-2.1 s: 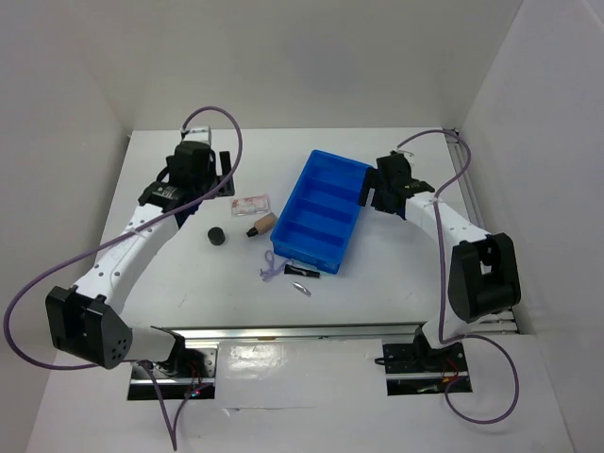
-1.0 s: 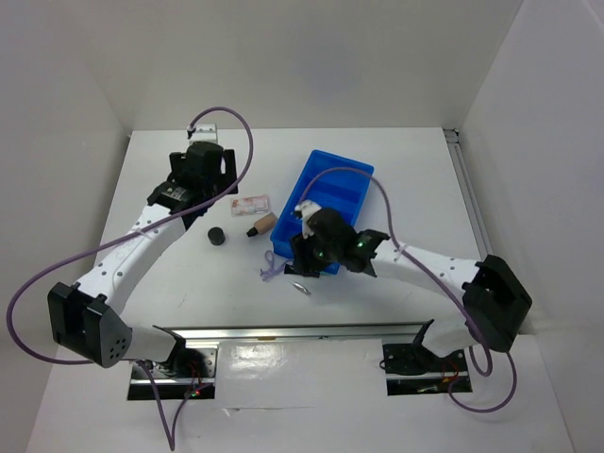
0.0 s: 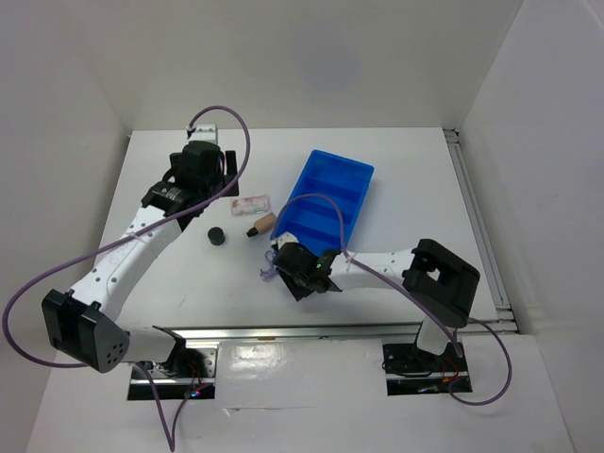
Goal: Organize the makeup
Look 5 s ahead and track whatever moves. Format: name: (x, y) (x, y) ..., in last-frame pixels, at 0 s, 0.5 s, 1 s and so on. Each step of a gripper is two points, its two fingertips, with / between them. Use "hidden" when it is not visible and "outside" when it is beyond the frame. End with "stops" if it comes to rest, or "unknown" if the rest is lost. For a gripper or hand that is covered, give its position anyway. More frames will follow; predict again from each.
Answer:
robot's right gripper: (295, 291)/(305, 283) (291, 283)/(291, 283) (326, 173)/(326, 173) (336, 169)/(337, 169) (335, 167)/(341, 166) (295, 269)/(304, 260) (297, 284)/(307, 273) (297, 278)/(308, 267) (300, 275)/(303, 272) (292, 237)/(294, 235) (333, 164)/(336, 163)

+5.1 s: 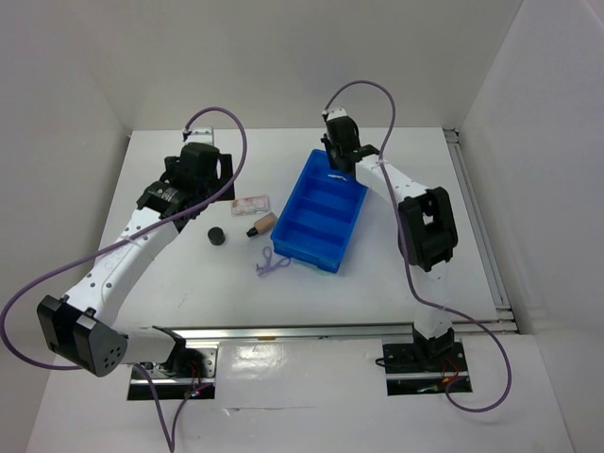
purple eyelash curler: (271, 263) (271, 263) (271, 263) (271, 263) (271, 263) (271, 263) hidden hidden hidden (324, 172) (332, 182)
robot's left gripper: (189, 187)/(225, 186) (189, 188)/(225, 187) (189, 187)/(223, 185) (174, 185)/(210, 178) (175, 185)/(210, 178) (175, 186)/(210, 179) (168, 184)/(204, 175) (166, 181)/(203, 171) (160, 164)/(197, 152) (191, 171)/(225, 163) (201, 199)/(233, 194)
robot's right gripper: (336, 159)/(340, 158) (334, 165)/(348, 161) (285, 222)/(294, 216) (284, 262)/(293, 256) (285, 263)/(299, 254) (255, 270)/(268, 260) (252, 273)/(258, 268) (253, 268)/(253, 268) (249, 221)/(249, 221) (309, 160)/(309, 160) (325, 170)/(325, 170)

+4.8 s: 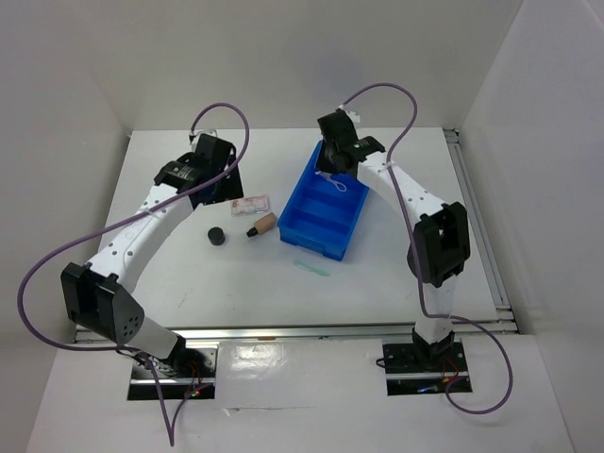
mint green eyebrow razor: (311, 268) (311, 268) (311, 268) (311, 268) (311, 268) (311, 268) (309, 270) hidden hidden hidden (344, 194)
robot's left gripper: (200, 198)/(233, 193) (201, 201)/(234, 196) (200, 201)/(233, 196) (193, 197)/(227, 191) (188, 201)/(223, 195) (189, 202)/(224, 196) (188, 201)/(223, 196) (188, 201)/(222, 195) stops
robot's right gripper: (323, 166)/(323, 166) (329, 167)/(329, 167) (320, 167)/(329, 171) (303, 193)/(304, 193) (305, 261)/(315, 257) (302, 270)/(314, 262) (301, 272)/(307, 267) (298, 269)/(300, 267) (316, 194)/(319, 192) (342, 171)/(344, 170) (337, 175)/(345, 170)

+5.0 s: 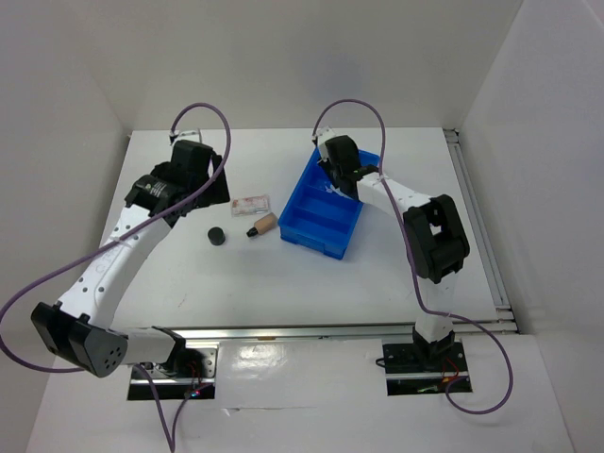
pink eyelash case: (250, 205) (250, 205) (250, 205) (250, 205) (250, 205) (250, 205) (250, 204) (248, 200) (244, 183) (261, 170) (308, 191)
robot's left gripper: (184, 198)/(220, 192) (196, 201)/(230, 197) (162, 199)/(195, 182) (160, 200)/(193, 184) (159, 200)/(193, 185) (159, 200)/(192, 186) (160, 201)/(194, 187) (161, 203)/(194, 189) (158, 201)/(191, 186) (152, 196)/(186, 180) (153, 196)/(187, 180)
robot's right gripper: (337, 175)/(345, 170) (315, 156)/(333, 148) (254, 200)/(273, 179) (242, 211)/(255, 188) (245, 211)/(256, 187) (244, 211)/(255, 189) (243, 211)/(254, 193) (244, 208)/(254, 193) (234, 183)/(245, 168) (252, 168)/(266, 151) (304, 196)/(320, 183)

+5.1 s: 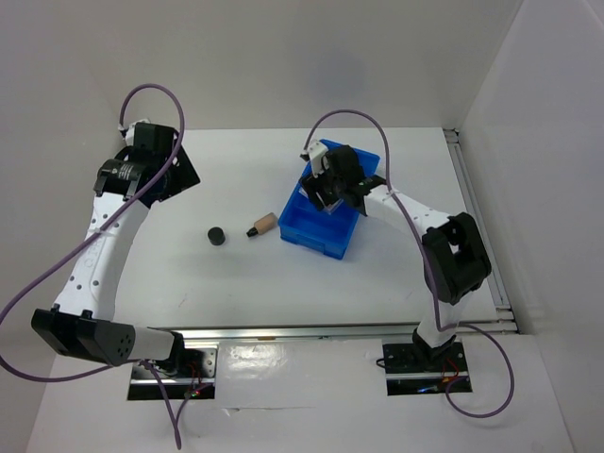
pink eyelash case: (320, 197) (331, 206) (332, 211) hidden hidden (332, 211) (332, 211) (332, 211) hidden (332, 211) (332, 211)
small round black jar: (216, 236) (216, 236) (216, 236) (216, 236) (216, 236) (216, 236) (216, 236) hidden hidden hidden (312, 229)
robot's left gripper: (155, 196)/(189, 180) (159, 198)/(192, 183) (162, 200)/(195, 185) (159, 200)/(193, 184) (151, 194)/(185, 177) (151, 194)/(185, 177) (151, 194)/(185, 177) (151, 194)/(185, 177) (152, 194)/(185, 177) (156, 194)/(189, 177) (201, 223)/(232, 218)
robot's right gripper: (311, 199)/(327, 185) (319, 205)/(337, 188) (307, 190)/(328, 172) (229, 202)/(247, 183) (214, 238)/(231, 217) (209, 248)/(227, 228) (213, 240)/(223, 230) (226, 230)/(238, 220) (281, 198)/(295, 192) (301, 216)/(316, 212) (299, 225)/(321, 220)

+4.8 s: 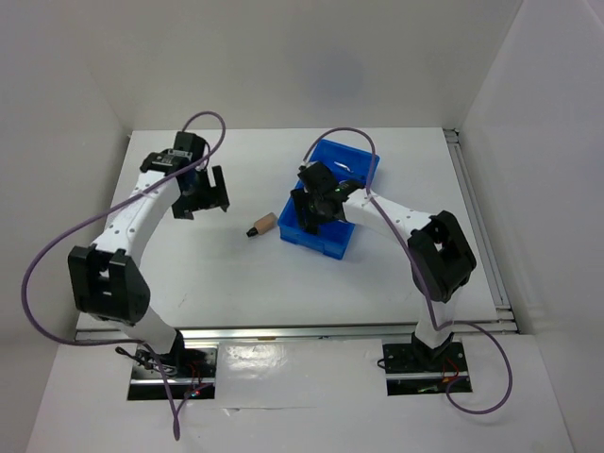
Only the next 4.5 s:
beige foundation bottle with black cap: (262, 225) (262, 225) (262, 225) (258, 218) (254, 210) (279, 181) (311, 210) (305, 215) (304, 216) (305, 222)
robot's left gripper: (193, 217)/(224, 209) (224, 229)/(254, 230) (240, 227)/(267, 230) (243, 222)/(265, 225) (249, 211)/(261, 212) (275, 182)/(286, 184) (308, 212)/(318, 217) (303, 208)/(311, 216) (302, 209)/(310, 218) (300, 199)/(313, 213)
robot's right gripper: (300, 225)/(320, 220) (306, 215)/(329, 211) (327, 191)/(351, 190) (328, 190)/(352, 189) (328, 189)/(352, 187) (334, 184)/(359, 184) (396, 183)/(418, 195) (409, 183)/(429, 198) (406, 185)/(426, 200) (406, 187)/(425, 202)

